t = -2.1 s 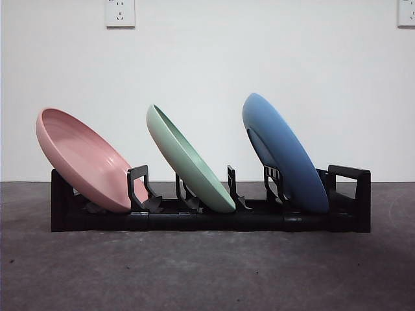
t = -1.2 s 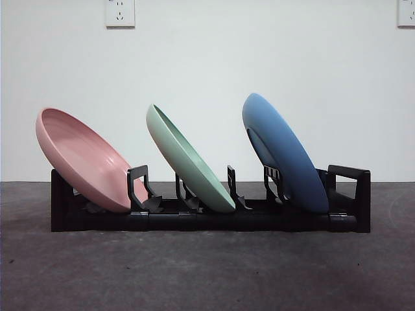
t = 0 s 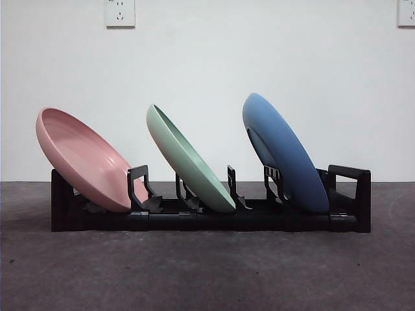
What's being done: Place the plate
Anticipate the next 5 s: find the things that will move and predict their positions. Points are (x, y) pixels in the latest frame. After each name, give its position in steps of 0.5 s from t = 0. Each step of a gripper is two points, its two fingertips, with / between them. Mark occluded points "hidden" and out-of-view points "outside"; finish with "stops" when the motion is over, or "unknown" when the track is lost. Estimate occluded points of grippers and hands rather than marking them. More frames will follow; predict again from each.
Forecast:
blue plate: (285, 153) (285, 153) (285, 153) (285, 152) (283, 112) (285, 32) (287, 26) (253, 125) (214, 230) (204, 266) (200, 271)
right gripper: outside (355, 32)/(396, 49) (258, 71)/(292, 84) (238, 103)/(258, 110) (244, 67)/(249, 69) (243, 13)/(248, 14) outside (220, 104)/(229, 101) (148, 243)/(160, 235) (97, 156)/(126, 162) (192, 15)/(231, 30)

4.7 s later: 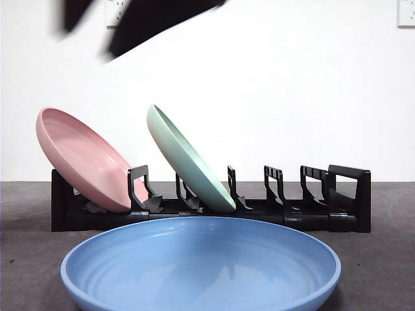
pink plate: (91, 161) (91, 161) (90, 160) (82, 150) (68, 123) (42, 87) (24, 86) (74, 139) (117, 175) (167, 226) (194, 256)
left gripper: outside (1, 74)/(43, 63) (34, 127)/(76, 116) (34, 115)/(55, 111) (20, 90)/(28, 89) (0, 64)/(8, 63) outside outside (18, 163)/(29, 157) (57, 207)/(69, 201) (55, 205)/(91, 193)
right gripper: (67, 32)/(110, 56) (298, 0)/(332, 7) (307, 0)/(341, 8) (310, 0)/(344, 10) (311, 0)/(346, 10) (311, 0)/(346, 10) (311, 0)/(346, 10) (311, 0)/(346, 10) (309, 0)/(343, 9) stops

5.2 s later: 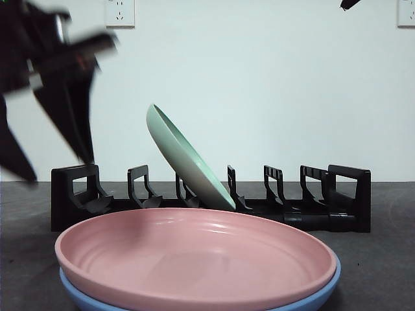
green plate: (189, 160) (189, 160) (189, 160) (189, 160) (189, 161) (182, 129) (161, 39) (213, 29) (275, 87) (260, 154) (213, 205)
right gripper: (309, 0)/(342, 9) (291, 1)/(322, 8) (194, 56)/(216, 70) (140, 85)/(164, 95) (143, 122)/(156, 119) (142, 90)/(148, 91) outside outside (251, 65)/(260, 63) (238, 149)/(247, 144) (169, 213)/(179, 206)

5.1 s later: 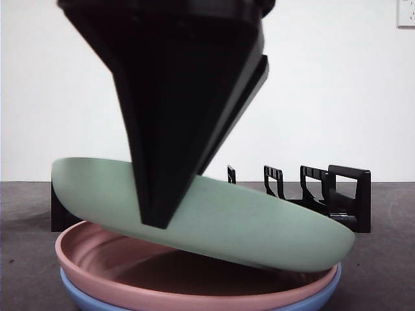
green plate: (203, 215) (202, 248) stops
right gripper: (154, 226)/(165, 219) (43, 134)/(117, 141) (288, 82)/(312, 85) (337, 81)/(347, 83) (334, 76)/(338, 78) (334, 75)/(338, 77) (329, 68)/(334, 71) (341, 57)/(346, 59) (358, 51)/(362, 52) outside outside

